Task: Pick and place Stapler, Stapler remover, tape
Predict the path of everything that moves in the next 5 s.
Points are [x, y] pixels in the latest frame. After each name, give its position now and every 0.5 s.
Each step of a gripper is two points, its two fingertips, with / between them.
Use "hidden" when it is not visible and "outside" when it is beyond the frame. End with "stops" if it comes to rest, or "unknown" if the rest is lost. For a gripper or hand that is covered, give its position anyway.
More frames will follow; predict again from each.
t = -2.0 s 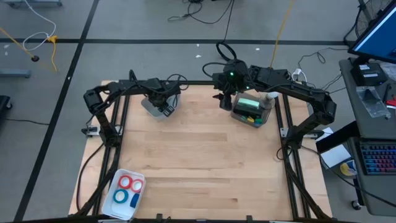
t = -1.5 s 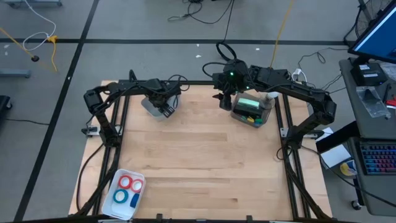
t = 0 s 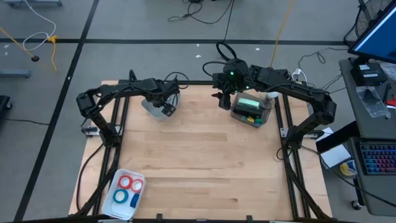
robot's left gripper: [156, 102]/[165, 109] [159, 105]/[161, 106] [156, 103]/[165, 111] [160, 97]/[170, 106] [159, 91]/[166, 103] [164, 93]/[171, 105] [167, 92]/[173, 104] [172, 93]/[178, 106] [171, 92]/[178, 105] [164, 92]/[172, 104] [155, 91]/[163, 103]
robot's right gripper: [212, 96]/[213, 88] [212, 96]/[213, 89] [212, 96]/[213, 89] [209, 98]/[209, 91] [196, 93]/[197, 86] [177, 92]/[177, 87] [173, 96]/[172, 90] [171, 95]/[171, 89] [169, 96]/[169, 92] [168, 99]/[168, 99] [168, 101]/[168, 101]

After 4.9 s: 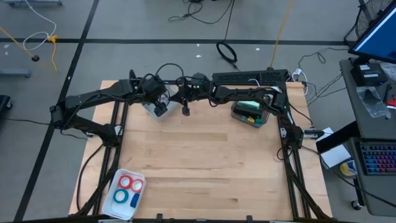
small metal staple remover: [167, 98] [164, 102] [163, 106] [162, 109] stops
robot's left gripper: [157, 92]/[165, 104] [148, 85]/[159, 96] [147, 84]/[158, 94] [148, 84]/[158, 95] [148, 84]/[159, 95] [153, 99]/[161, 109] [157, 113]/[163, 119] [159, 108]/[161, 119] [158, 118]/[157, 130] [159, 126]/[156, 139] [159, 125]/[157, 139]
robot's right gripper: [168, 99]/[168, 99] [165, 102]/[165, 102] [164, 105]/[164, 105] [163, 108]/[163, 106] [171, 96]/[171, 93] [213, 95]/[214, 94] [241, 104]/[241, 103] [246, 111]/[246, 111] [245, 116]/[245, 116] [244, 122]/[244, 122] [244, 119]/[244, 119]

